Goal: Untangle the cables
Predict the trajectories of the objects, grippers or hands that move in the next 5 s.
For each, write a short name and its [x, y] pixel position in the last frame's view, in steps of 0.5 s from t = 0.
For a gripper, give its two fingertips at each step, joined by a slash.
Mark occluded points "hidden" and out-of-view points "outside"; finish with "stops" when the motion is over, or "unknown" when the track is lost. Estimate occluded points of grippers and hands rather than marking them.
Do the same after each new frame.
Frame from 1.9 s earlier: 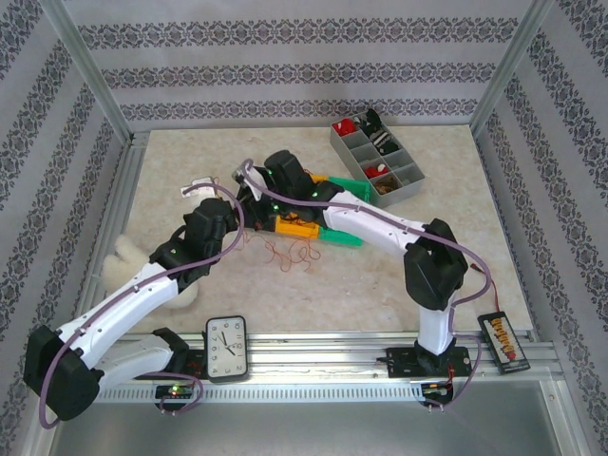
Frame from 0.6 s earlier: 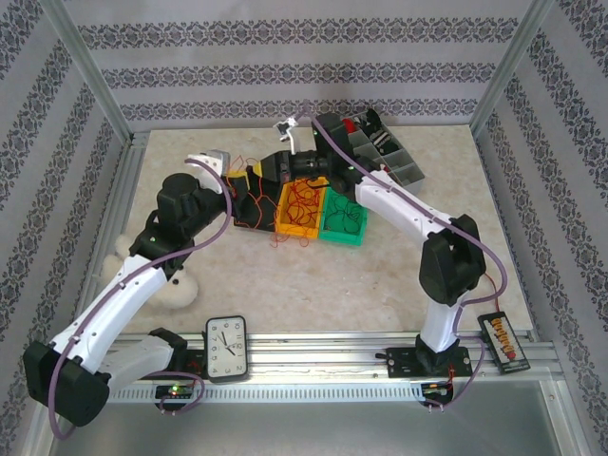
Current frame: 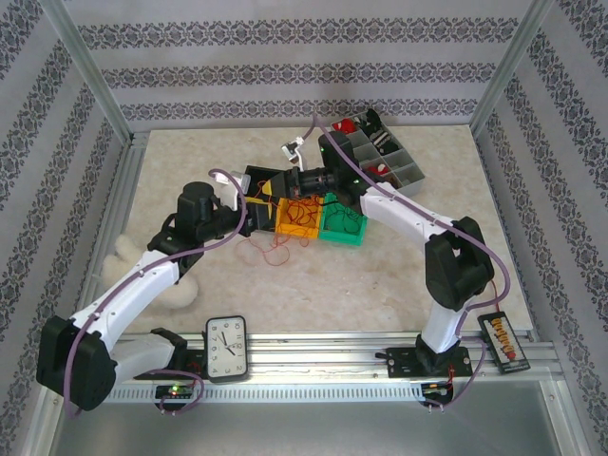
thin orange cable: [279, 224] [279, 219] [281, 230] [276, 239] [277, 241] [284, 205] [290, 169] [276, 157] [257, 168] [255, 179] [256, 190]
thin orange cable: [264, 241] [252, 243] [254, 244] [254, 243] [255, 243] [243, 248] [231, 253] [226, 256] stops
robot's left gripper: [262, 203]/[270, 206] [267, 205]/[272, 207] [262, 203]/[263, 203] [258, 201]/[258, 201] [258, 200]/[258, 201] [230, 188]/[231, 188] [192, 226]/[192, 225] [189, 238]/[190, 237] [190, 240]/[190, 240] [189, 242]/[190, 241] [191, 227]/[192, 227]
robot's right gripper: [264, 190]/[264, 190] [263, 186]/[263, 186] [282, 205]/[288, 208] [289, 241]/[306, 237] [288, 238]/[303, 235] [293, 231]/[294, 231] [303, 154]/[303, 153] [283, 144]/[284, 144] [262, 145]/[262, 145] [256, 157]/[256, 157] [257, 170]/[268, 167]

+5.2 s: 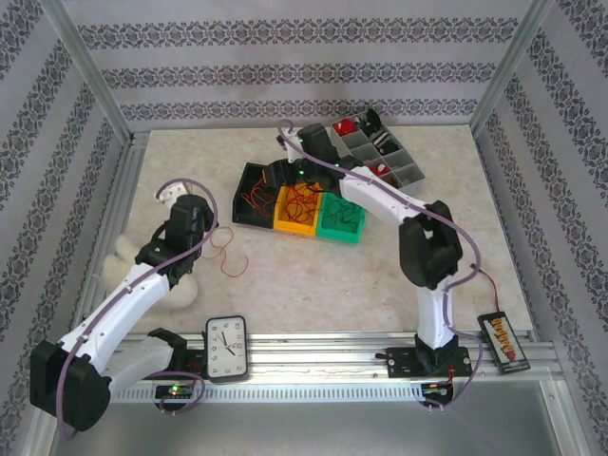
thin orange cable: [224, 250] [215, 198] [230, 160] [247, 179] [237, 188] [222, 197] [218, 210] stops
robot's left gripper: [195, 206]/[195, 206] [197, 102]/[198, 102] [230, 86]/[230, 86] [258, 160]/[258, 160] [240, 167]/[240, 167] [197, 182]/[197, 182] [225, 205]/[226, 205] [220, 202]/[229, 198] [218, 196]/[227, 192] [210, 187]/[224, 181] [217, 186]/[229, 181]
robot's right gripper: [266, 174]/[278, 171] [296, 192]/[309, 191] [300, 188]/[314, 187] [306, 190]/[320, 189] stops

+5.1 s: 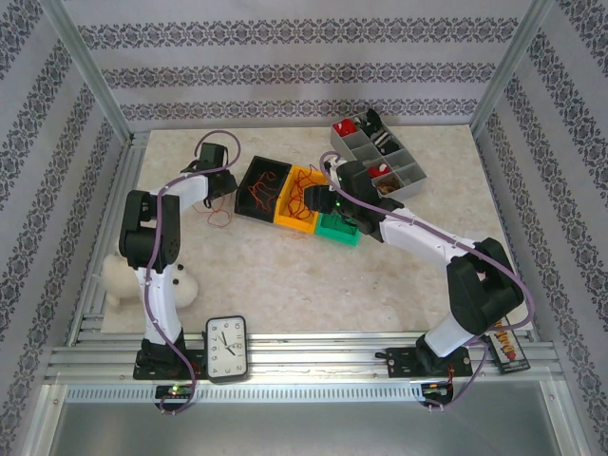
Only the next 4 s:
thin orange cable: [215, 211] [210, 189] [228, 150] [263, 173] [261, 187] stops
robot's left gripper: [219, 187]/[227, 184] [209, 161]/[210, 161] [226, 123]/[226, 122] [265, 152]/[266, 152] [275, 178]/[277, 178] [236, 155]/[259, 150] [155, 227]/[189, 218] [173, 218]/[207, 217] [175, 217]/[207, 216]
robot's right gripper: [307, 193]/[321, 193] [307, 193]/[321, 193] [308, 195]/[322, 195] [315, 196]/[329, 195] [316, 197]/[330, 197] [323, 194]/[337, 194] [390, 210]/[425, 213] [396, 209]/[429, 211] [392, 206]/[424, 206]

